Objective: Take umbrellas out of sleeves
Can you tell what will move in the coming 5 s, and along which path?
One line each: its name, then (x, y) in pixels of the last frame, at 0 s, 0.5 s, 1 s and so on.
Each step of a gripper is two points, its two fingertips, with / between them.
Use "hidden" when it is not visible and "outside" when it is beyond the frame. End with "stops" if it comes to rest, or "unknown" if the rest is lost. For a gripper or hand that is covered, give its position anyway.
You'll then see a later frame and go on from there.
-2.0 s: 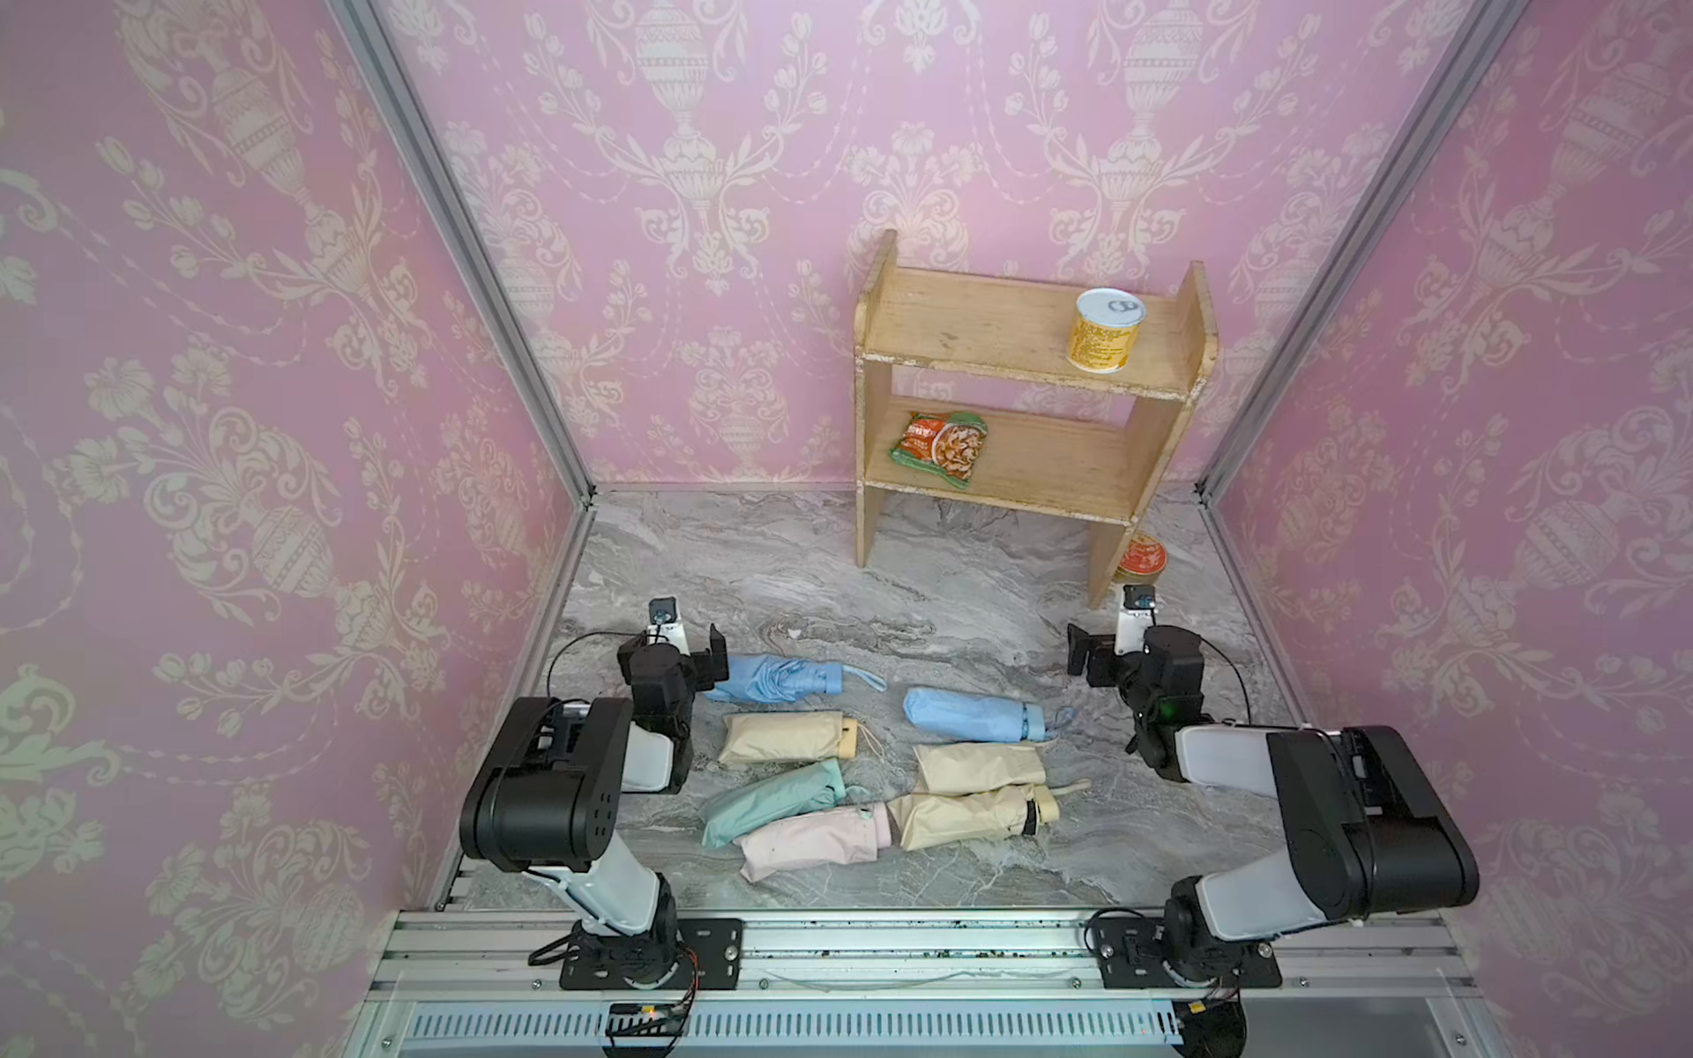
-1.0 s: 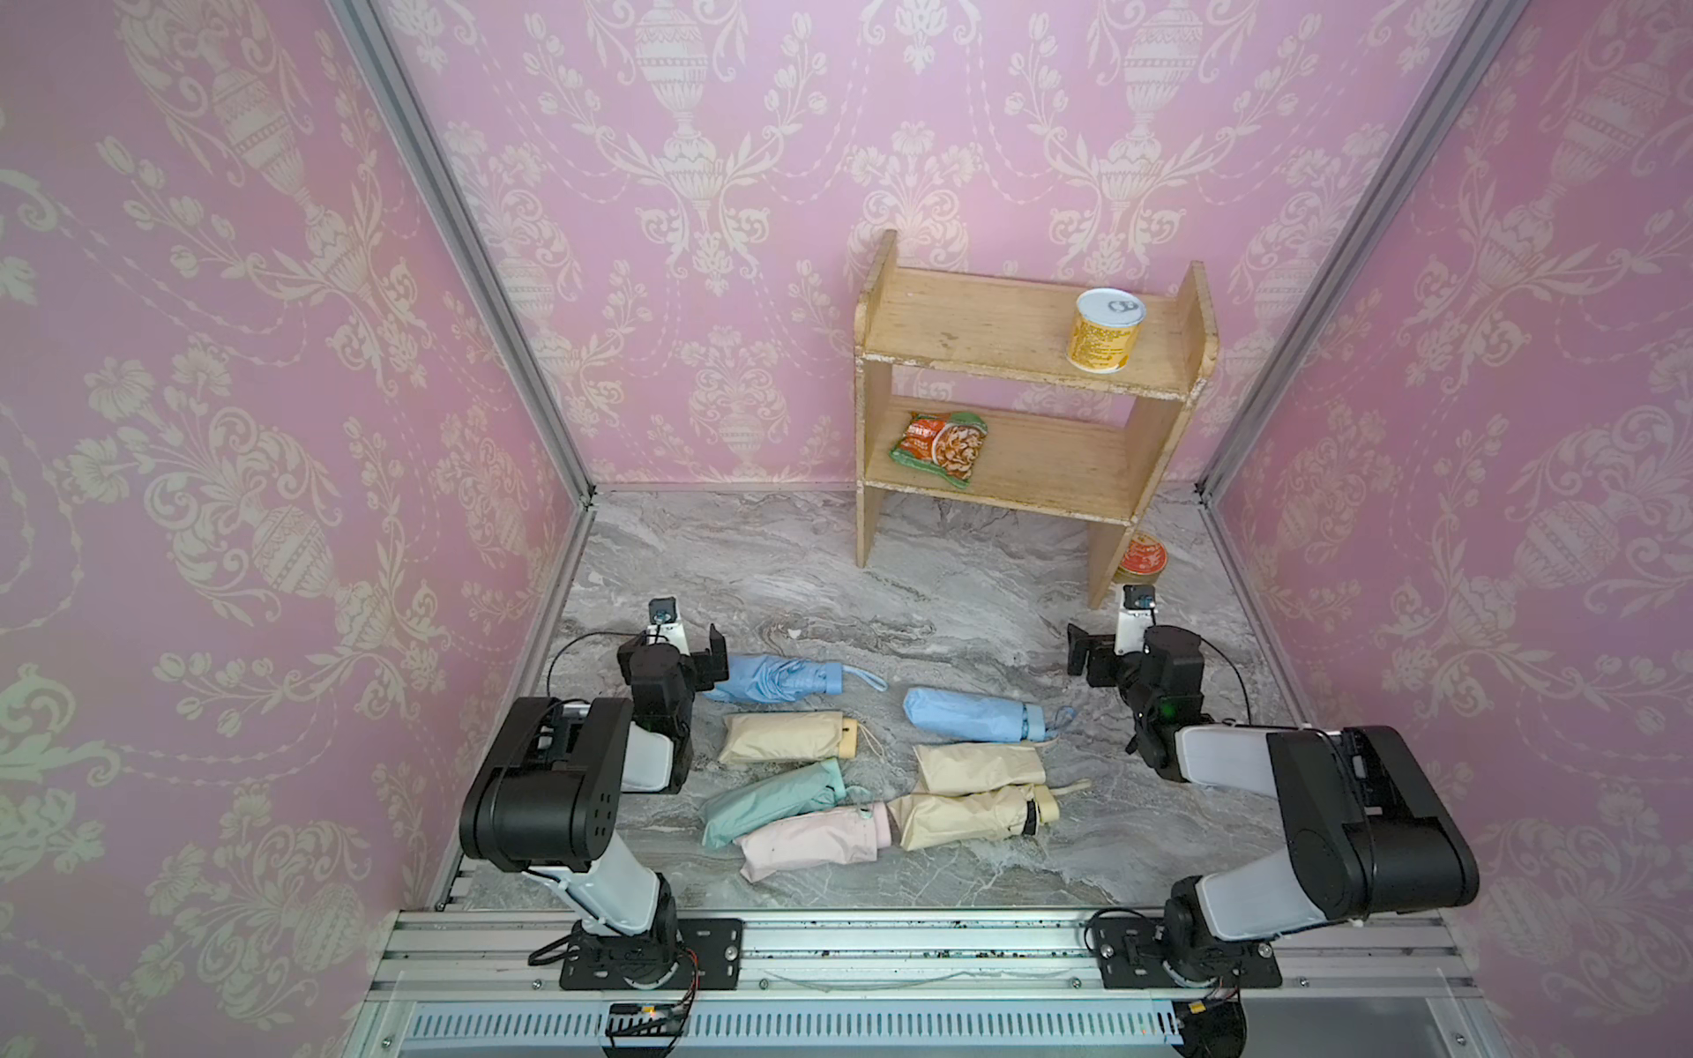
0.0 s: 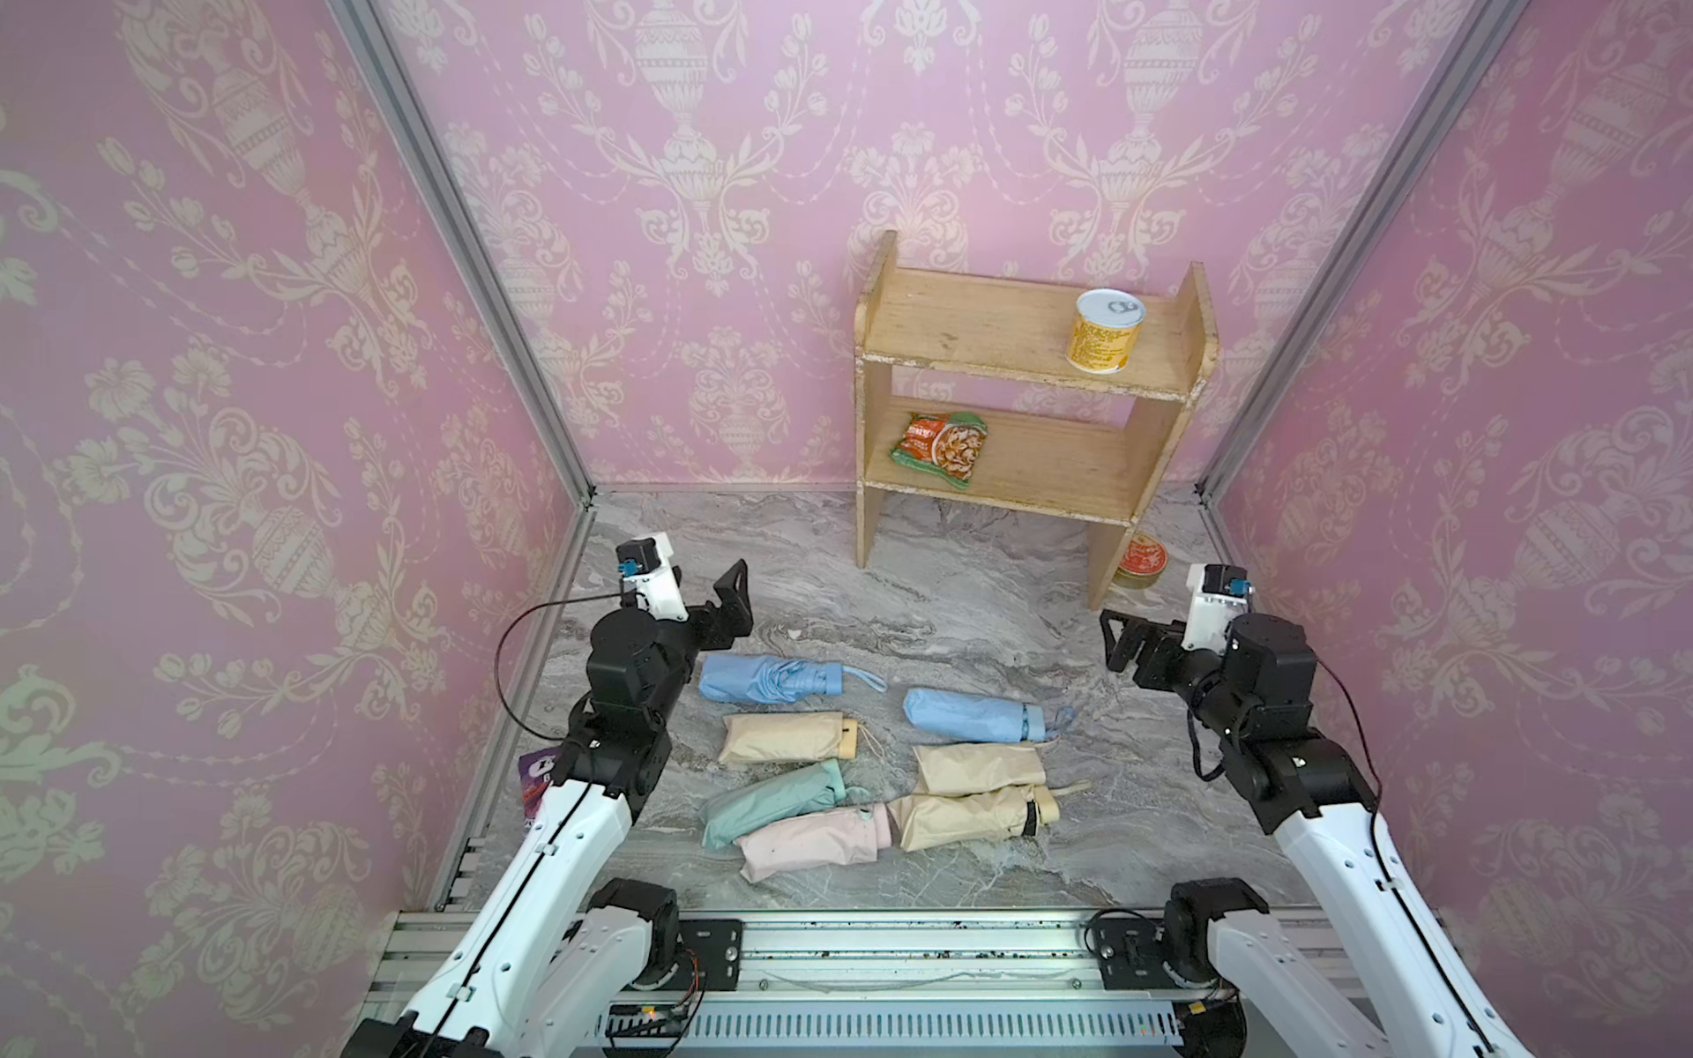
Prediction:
light blue umbrella sleeve: (966, 714) (966, 714) (966, 714) (966, 714) (966, 714) (966, 714) (966, 714) (970, 705) (979, 675) (988, 663) (992, 669)
light blue folded umbrella: (981, 714) (981, 714) (981, 714) (981, 714) (981, 714) (981, 714) (982, 714) (986, 705) (993, 674) (1006, 660) (1018, 666)
robot's left gripper: (679, 570)/(742, 564) (830, 636)/(871, 638) (876, 672)/(913, 674) (887, 683)/(920, 685) (897, 691)/(925, 693) (897, 696)/(921, 698) (905, 706)/(917, 706) (923, 692)/(924, 692) (942, 649)/(942, 649) (940, 659)/(941, 659) (939, 670)/(939, 670)
robot's right gripper: (1103, 611)/(1169, 621) (1072, 679)/(1111, 706) (1069, 696)/(1097, 725) (1068, 691)/(1091, 719) (1070, 704)/(1087, 729) (1061, 713)/(1075, 735) (1047, 709)/(1055, 723) (1043, 690)/(1043, 691) (1056, 651)/(1056, 652) (1074, 640)/(1074, 641) (1092, 650)/(1092, 651)

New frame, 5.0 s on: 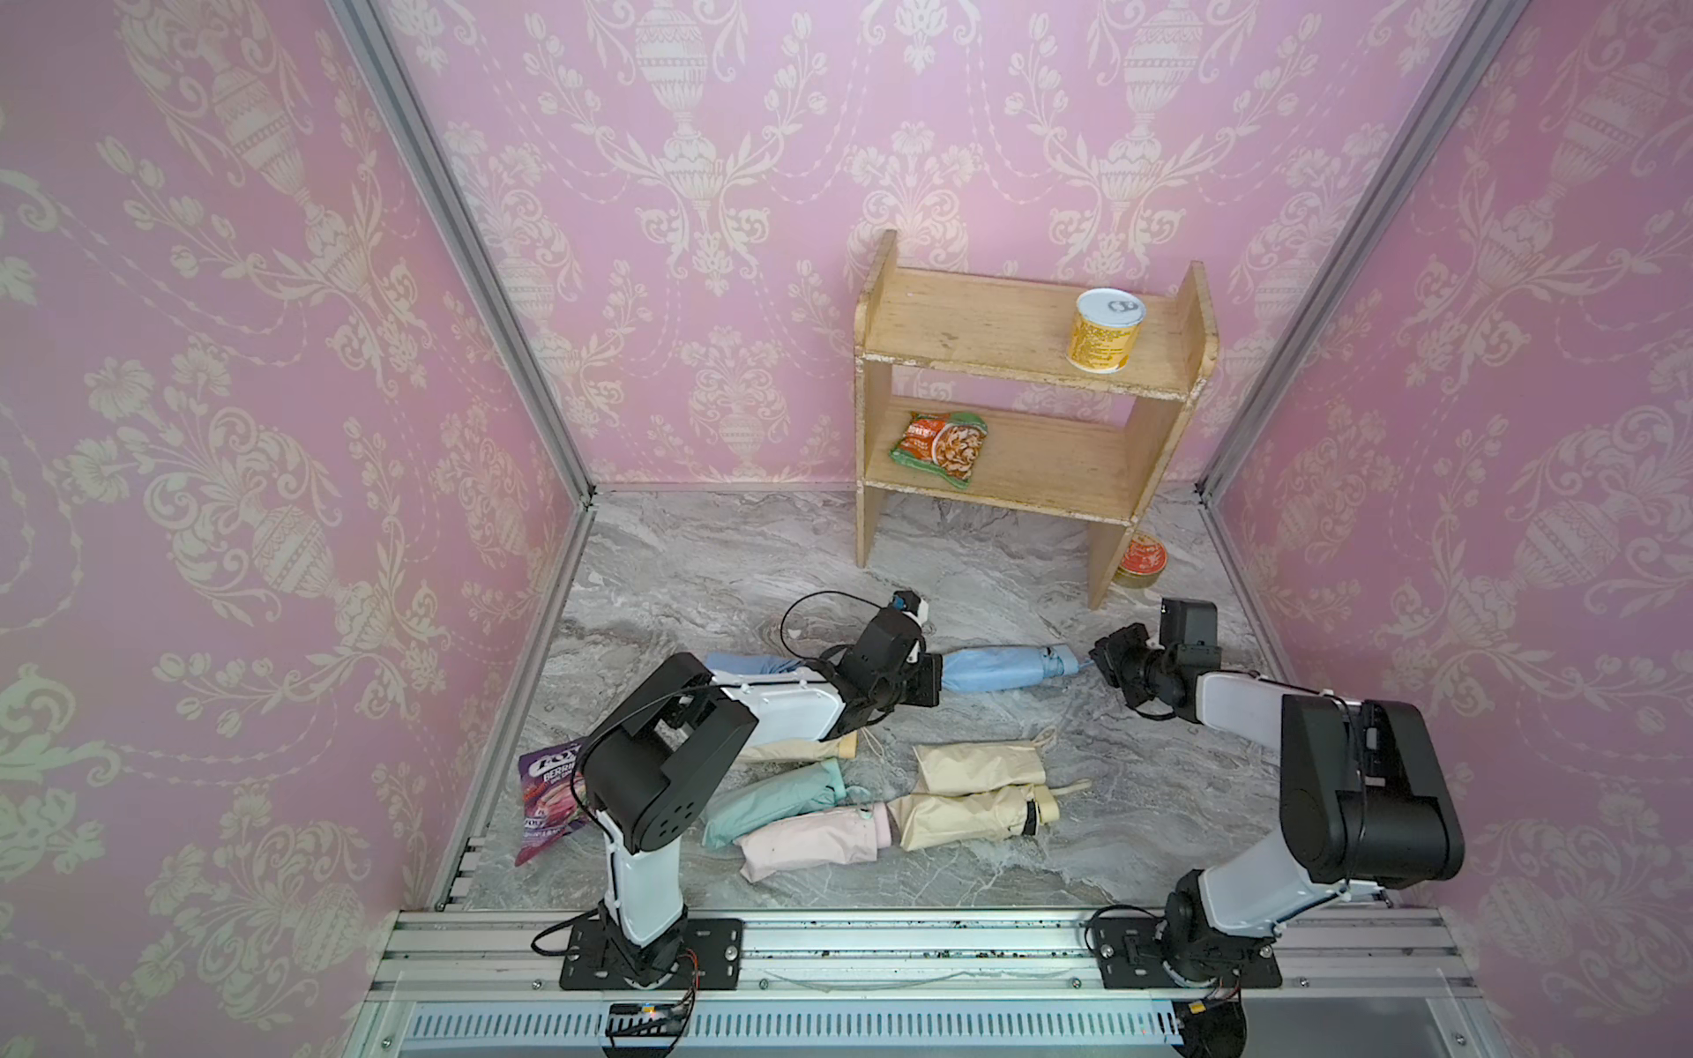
light blue folded umbrella: (1019, 667) (1038, 669) (1064, 674) (1093, 679) (1114, 680) stops
robot's left gripper: (939, 671)/(939, 671) (941, 674)/(942, 674) (939, 669)/(940, 669) (932, 669)/(932, 669) (929, 671)/(932, 672) (914, 649)/(944, 654) (903, 681)/(940, 694) (903, 726)/(939, 742) (907, 752)/(935, 764) (924, 758)/(925, 758) (924, 759)/(924, 759)
robot's right gripper: (1093, 651)/(1093, 652) (1116, 657)/(1117, 658) (1140, 665)/(1141, 666) (1172, 672)/(1172, 672) (1193, 669)/(1193, 669) (1196, 638)/(1207, 675) (1149, 618)/(1173, 665) (1068, 686)/(1101, 729) (1043, 720)/(1078, 758) (1038, 725)/(1069, 755) (1045, 733)/(1064, 758)

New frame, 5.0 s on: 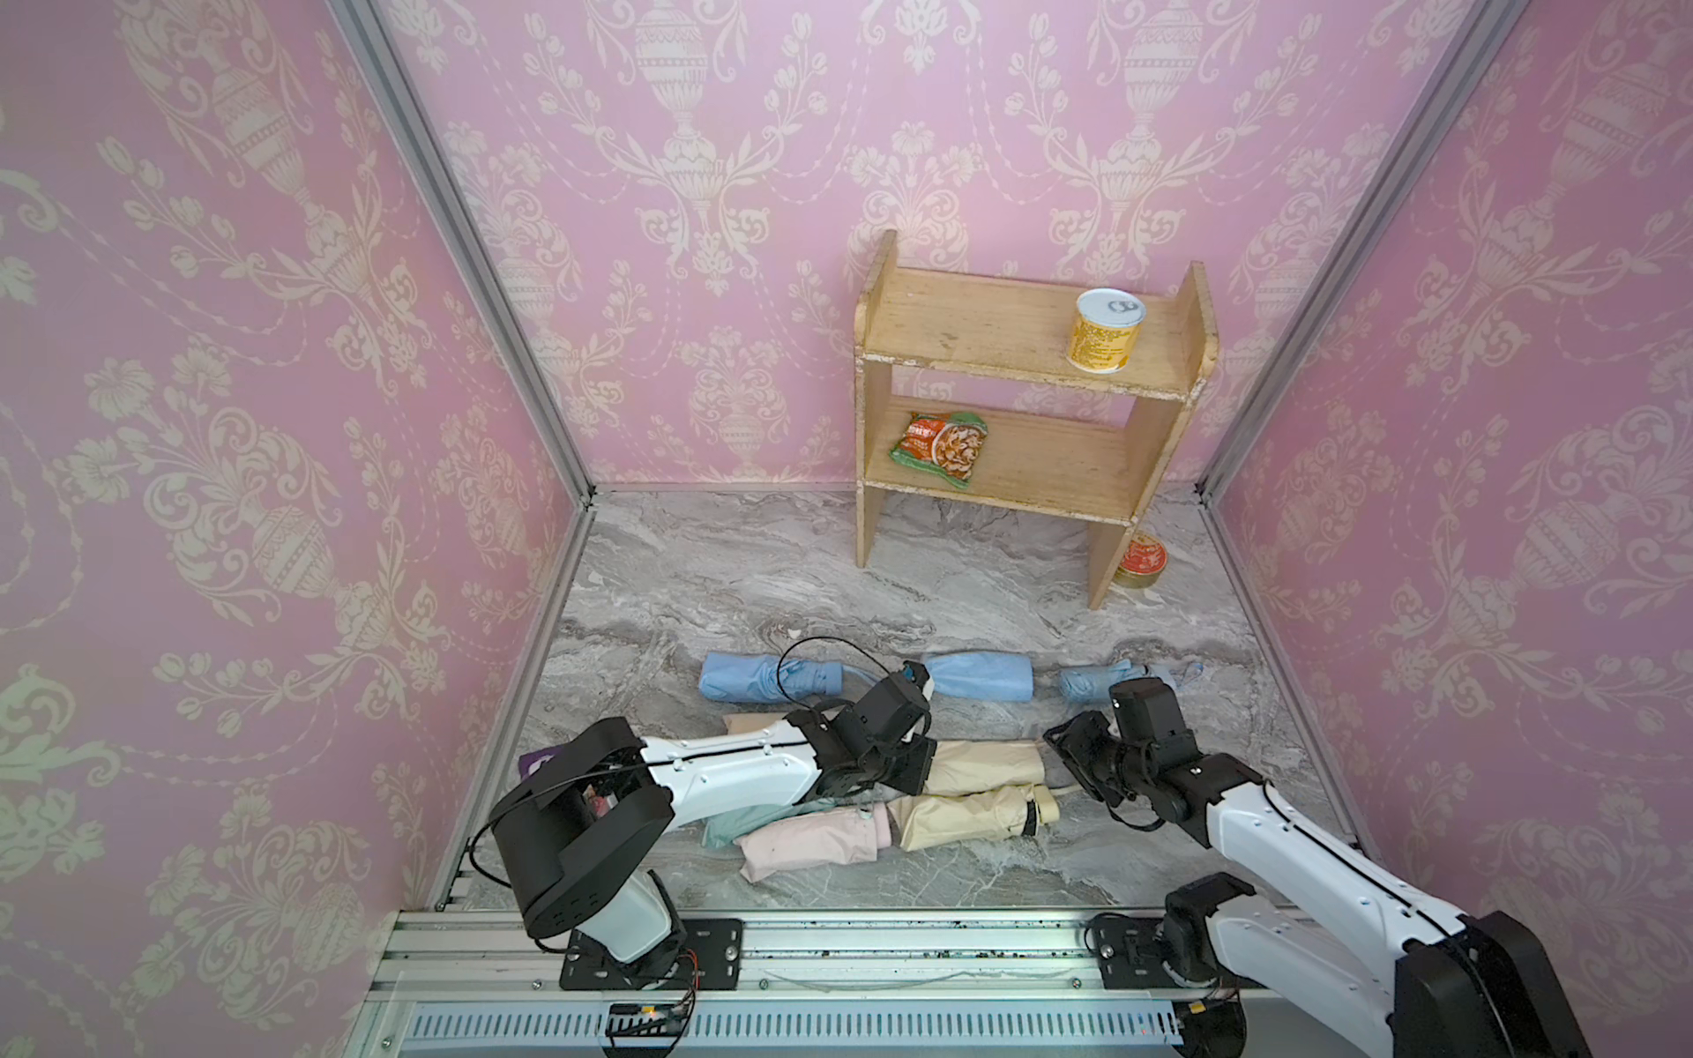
beige umbrella sleeve: (979, 767) (979, 767) (979, 767) (983, 767) (1003, 759) (1019, 747) (1024, 735) (1019, 727) (1016, 725) (1008, 722) (998, 725)
beige and black folded umbrella: hidden hidden hidden hidden hidden (1037, 743) (1037, 738) (1037, 727) (1050, 725) (1074, 725) (1099, 725)
robot's left gripper: (924, 759)/(924, 759) (923, 759)/(924, 759) (923, 759)/(924, 759) (925, 759)/(925, 759) (945, 743)/(946, 743) (968, 723)/(968, 723) (965, 716)/(965, 716) (958, 706)/(958, 706) (957, 705)/(957, 705) (950, 701)/(950, 702) (937, 704)/(937, 704)
robot's right gripper: (1045, 733)/(1064, 758) (1049, 734)/(1057, 749) (1042, 734)/(1047, 744) (1043, 737)/(1043, 738) (1078, 723)/(1079, 723) (1105, 722)/(1105, 723) (1106, 706)/(1106, 707) (1110, 703)/(1110, 703) (1125, 702)/(1125, 703) (1149, 702)/(1150, 702) (1174, 698)/(1174, 698)

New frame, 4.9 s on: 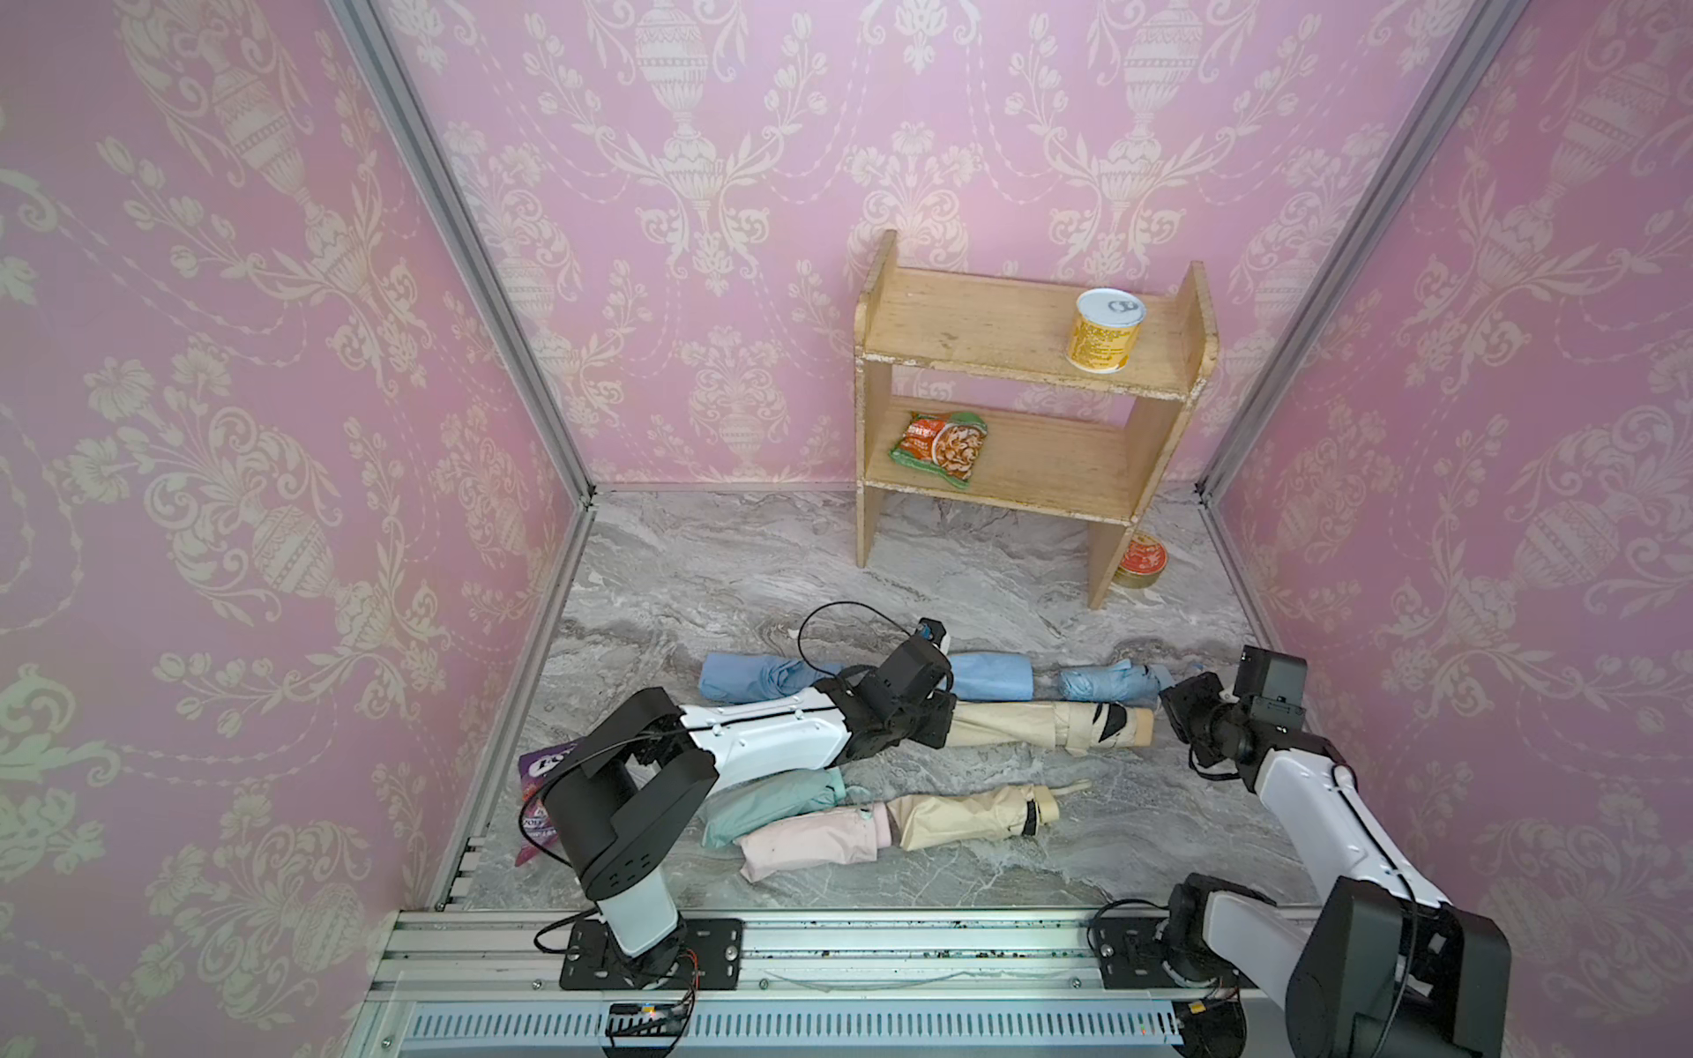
robot's left gripper: (939, 705)/(940, 705) (930, 703)/(931, 703) (921, 699)/(937, 704) (902, 695)/(936, 708) (927, 738)/(963, 767) (946, 778)/(977, 815) (954, 784)/(983, 823) (960, 790)/(987, 828) (953, 775)/(983, 815) (931, 767)/(965, 805) (904, 791)/(933, 823)
robot's right gripper: (1168, 701)/(1168, 702) (1188, 699)/(1188, 700) (1197, 696)/(1203, 709) (1188, 664)/(1210, 711) (1094, 677)/(1135, 714) (1049, 711)/(1098, 734) (1054, 734)/(1102, 770) (1051, 753)/(1088, 791) (1061, 732)/(1102, 760) (1017, 711)/(1052, 689) (1037, 830)/(1033, 777)

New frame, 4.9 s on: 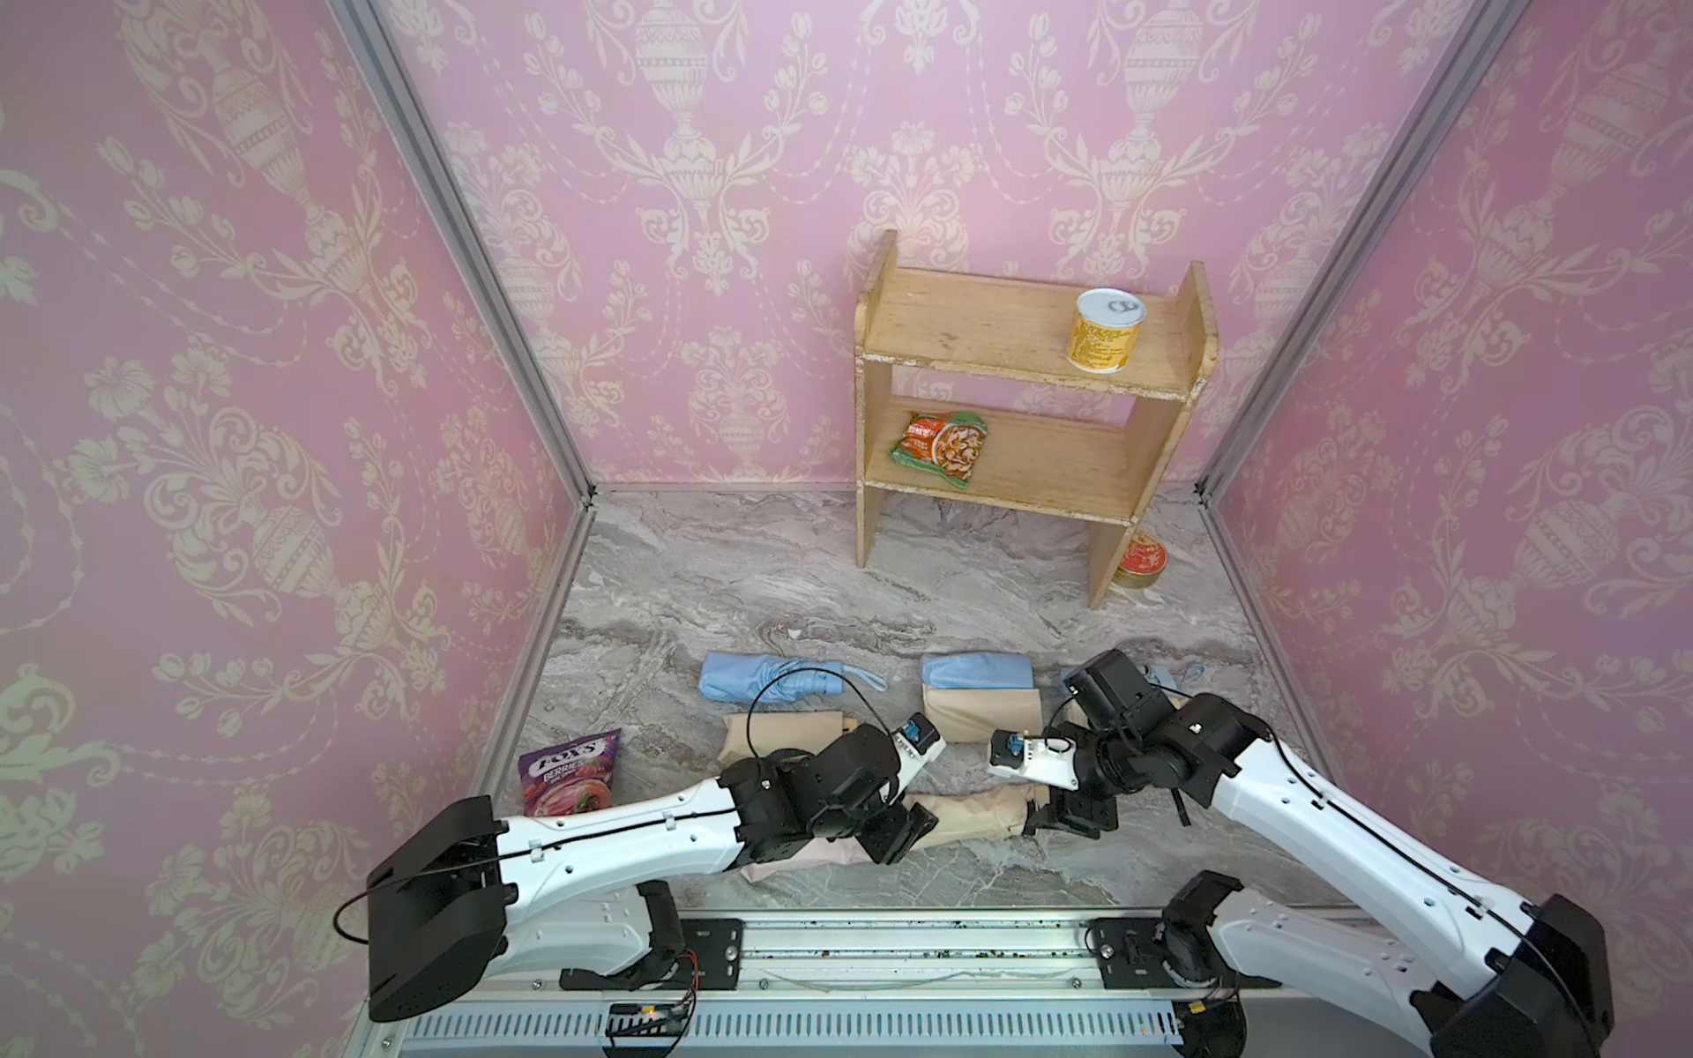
cream umbrella sleeve: (958, 817) (958, 817) (958, 817) (958, 817) (960, 812) (978, 814) (992, 810) (997, 801) stops
cream umbrella with black stripes: (989, 812) (989, 812) (989, 812) (989, 812) (989, 807) (1007, 811) (1032, 814) (1043, 804) (1050, 796) (1069, 793) (1082, 796)
robot's left gripper: (904, 790)/(934, 824) (900, 799)/(925, 825) (898, 815)/(923, 834) (905, 828)/(917, 836) (916, 830)/(918, 831) (932, 816)/(933, 816) (945, 803)/(945, 803) (947, 787)/(948, 788) stops
robot's right gripper: (1031, 821)/(1030, 768) (1058, 848)/(1046, 799) (1054, 832)/(1042, 785) (1051, 821)/(1041, 787) (1047, 805)/(1042, 783) (1059, 812)/(1053, 791) (1098, 820)/(1093, 798) (1106, 808)/(1101, 786) (1114, 802)/(1109, 781) (1133, 798)/(1129, 777) (1149, 804)/(1144, 783)

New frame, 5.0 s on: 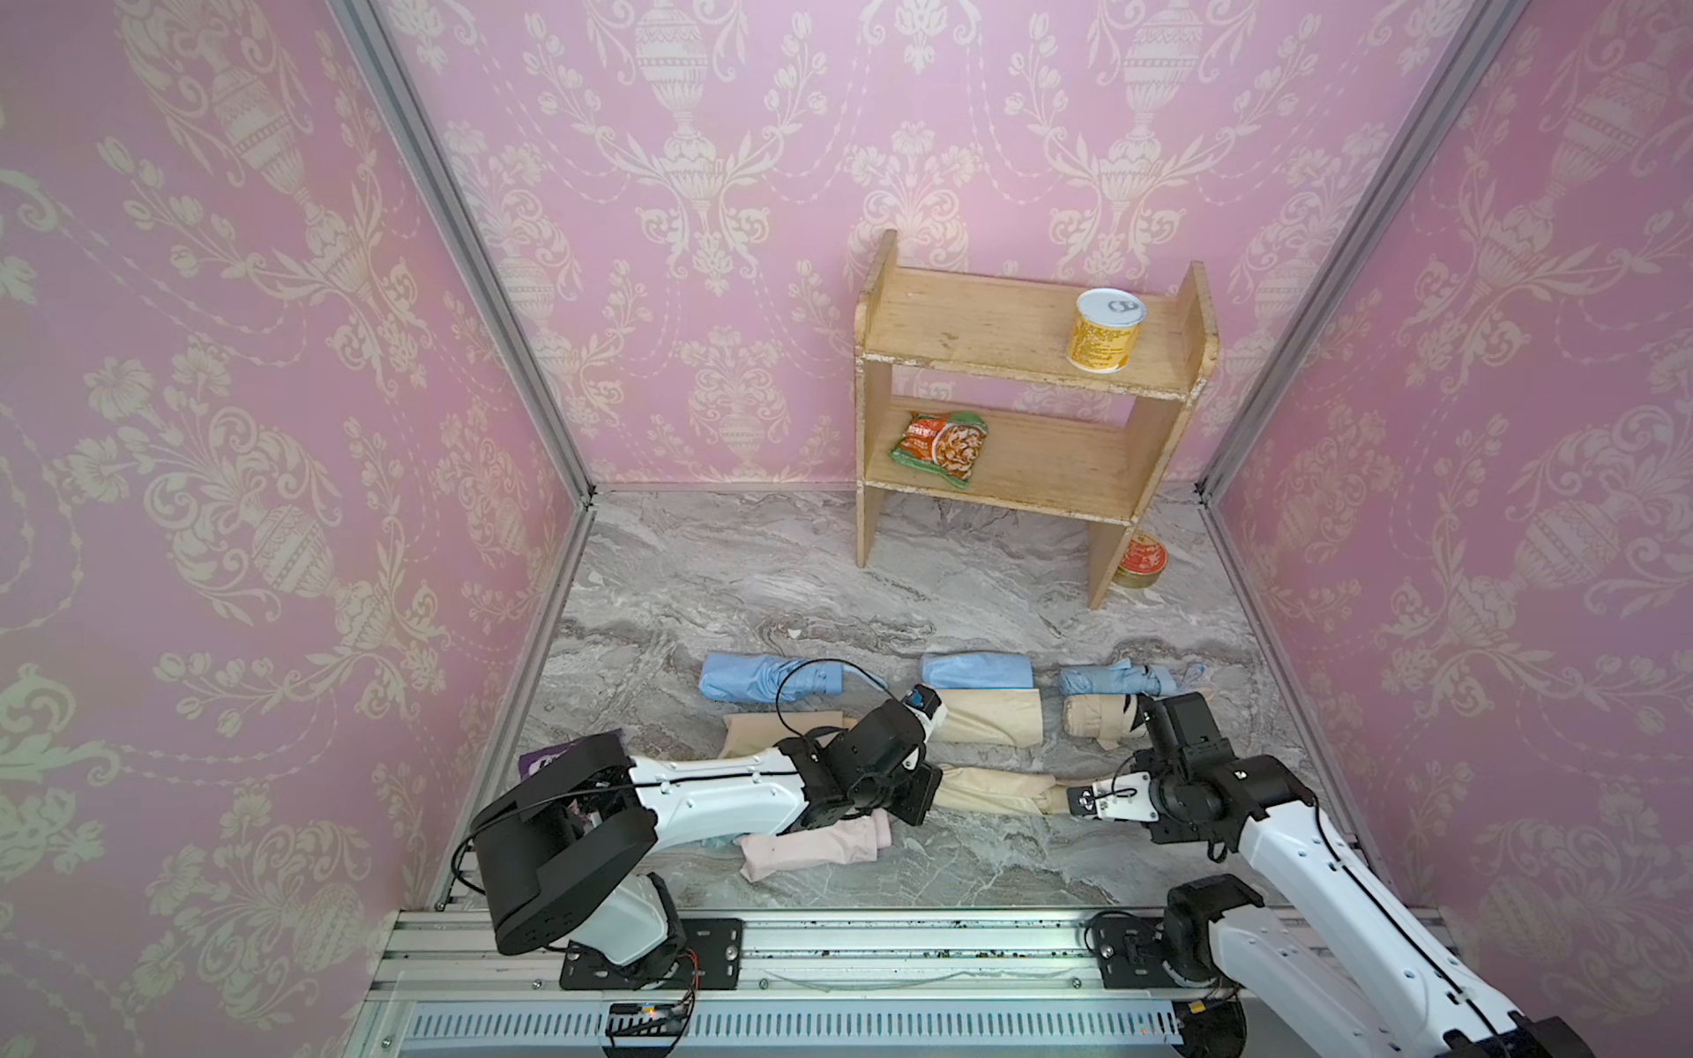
cream umbrella with black stripes: (1082, 796) (1099, 797) (1115, 790) stops
robot's left gripper: (936, 782)/(937, 783) (937, 769)/(938, 769) (931, 766)/(932, 766) (921, 753)/(945, 764) (871, 687)/(919, 706) (763, 652)/(826, 658) (702, 653)/(764, 640) (676, 674)/(723, 650) (690, 678)/(725, 655) (697, 679)/(721, 661) (711, 682)/(713, 680)
robot's right gripper: (1149, 804)/(1144, 783) (1164, 803)/(1159, 782) (1185, 793)/(1179, 772) (1196, 796)/(1186, 751) (1128, 726)/(1147, 661) (1009, 668)/(1041, 608) (905, 674)/(925, 607) (823, 671)/(838, 606) (811, 682)/(824, 622) (803, 689)/(814, 635) (809, 694)/(812, 658)

